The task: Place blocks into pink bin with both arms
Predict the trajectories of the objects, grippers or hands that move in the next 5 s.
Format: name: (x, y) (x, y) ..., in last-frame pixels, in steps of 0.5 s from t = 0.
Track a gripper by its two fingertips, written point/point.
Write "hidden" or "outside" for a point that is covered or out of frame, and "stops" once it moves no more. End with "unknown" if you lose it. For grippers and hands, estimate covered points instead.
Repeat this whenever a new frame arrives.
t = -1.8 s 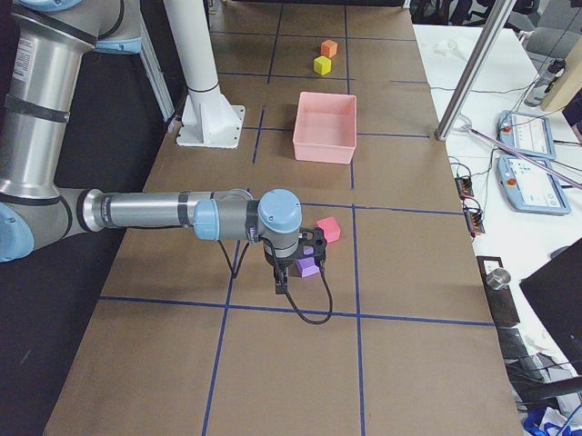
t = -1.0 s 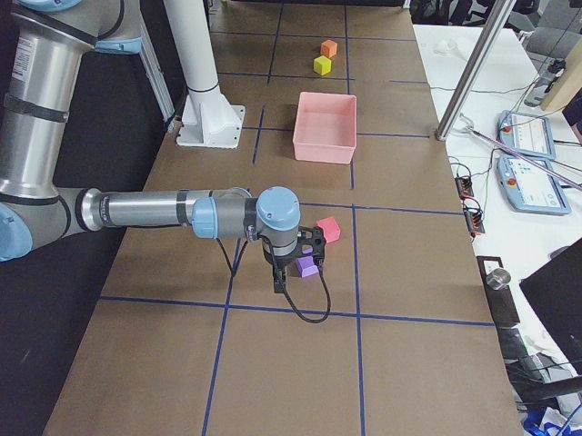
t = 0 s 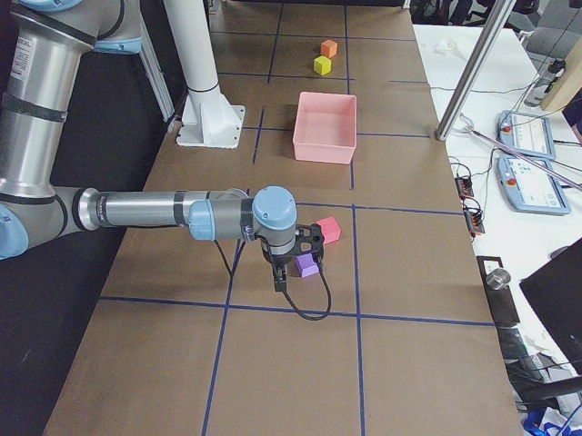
orange block: (329, 49) (329, 49) (329, 49) (329, 49) (329, 49) (329, 49) (328, 50) (331, 48) (335, 45) (333, 60) (328, 88)
robot's left gripper: outside (325, 4)/(319, 11) (327, 24)/(318, 30) (329, 36)/(319, 40) (329, 42)/(319, 47) (331, 41)/(321, 47) (330, 44)/(320, 50) (330, 48)/(323, 51) (334, 42)/(329, 45) (333, 58)/(330, 61) (327, 86)/(325, 89)

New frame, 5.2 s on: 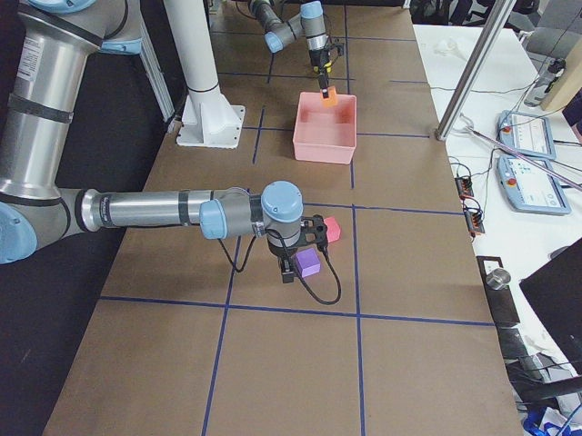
orange block: (329, 96) (333, 106) (337, 116) stops
purple block: (307, 263) (307, 263) (307, 263) (308, 257) (310, 249) (311, 240) (314, 193) (315, 130) (311, 117) (308, 126) (308, 135)
robot's left gripper: (327, 94)/(326, 97) (329, 91)/(328, 97) (330, 80)/(328, 85) (331, 76)/(330, 81) (333, 74)/(331, 78) (329, 63)/(325, 69) (326, 48)/(317, 56) (329, 38)/(317, 47) (333, 40)/(321, 47) (334, 48)/(322, 55) (335, 52)/(323, 58)
robot's right gripper: (283, 247)/(287, 276) (295, 230)/(301, 257) (303, 231)/(311, 256) (303, 248)/(311, 271) (304, 250)/(311, 273) (307, 244)/(312, 259) (313, 186)/(316, 199) (317, 122)/(315, 135) (313, 111)/(309, 121) (310, 112)/(307, 122) (313, 106)/(307, 122)

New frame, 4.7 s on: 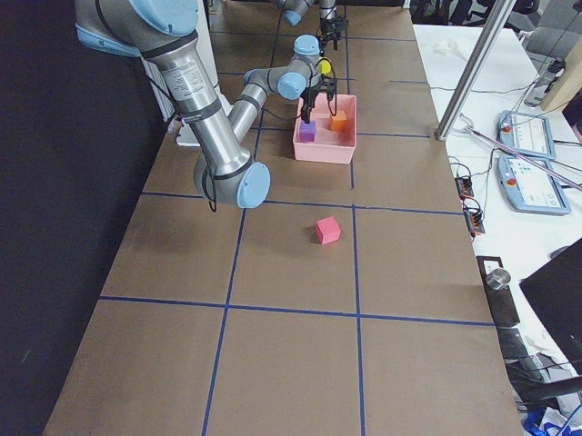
yellow block: (322, 65) (322, 65) (322, 65) (322, 65) (323, 65) (327, 65) (329, 72) (323, 84) hidden (320, 110) (320, 110)
robot's left gripper: (334, 50)/(323, 57) (333, 53)/(321, 59) (328, 59)/(316, 63) (327, 64)/(315, 68) (327, 66)/(318, 70) (330, 67)/(324, 70) (334, 73)/(330, 75) (323, 91)/(319, 93) stops
robot's right gripper: (312, 109)/(307, 123) (313, 106)/(307, 122) (313, 105)/(307, 122) (314, 106)/(308, 123) (319, 114)/(312, 132) (322, 130)/(313, 148) (325, 149)/(317, 167) (329, 167)/(327, 185) (327, 189)/(334, 205) (327, 210)/(339, 228) (324, 214)/(336, 233)

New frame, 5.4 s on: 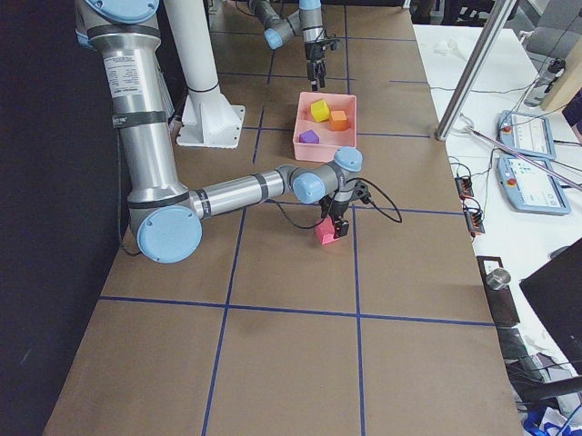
red block: (327, 230) (329, 205) (332, 181) (334, 156) (326, 144) (319, 133) (314, 124) stops
robot's left gripper: (323, 88)/(316, 91) (323, 86)/(316, 89) (325, 81)/(318, 83) (329, 68)/(322, 70) (331, 57)/(323, 59) (332, 45)/(325, 47) (331, 39)/(324, 43) (337, 25)/(330, 31) (341, 7)/(335, 16) outside outside
robot's right gripper: (324, 218)/(335, 237) (323, 222)/(334, 241) (326, 208)/(332, 221) (333, 149)/(334, 163) (321, 111)/(319, 124) (315, 106)/(313, 118) (316, 108)/(312, 126) (336, 132)/(332, 152) (345, 189)/(345, 214) (338, 226)/(340, 253) (326, 246)/(331, 274)

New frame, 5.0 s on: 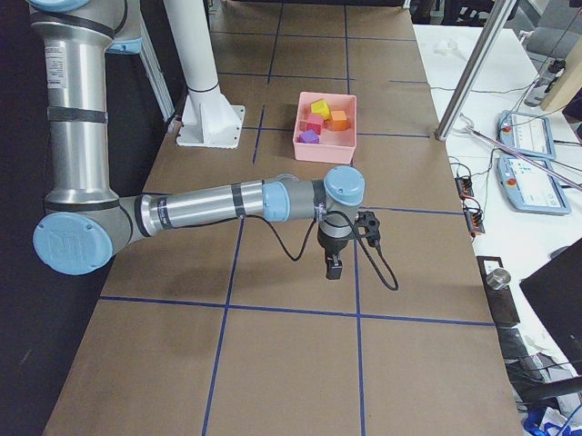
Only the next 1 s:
robot's right gripper: (325, 247)/(330, 276) (316, 261)/(321, 290) (319, 257)/(324, 286)

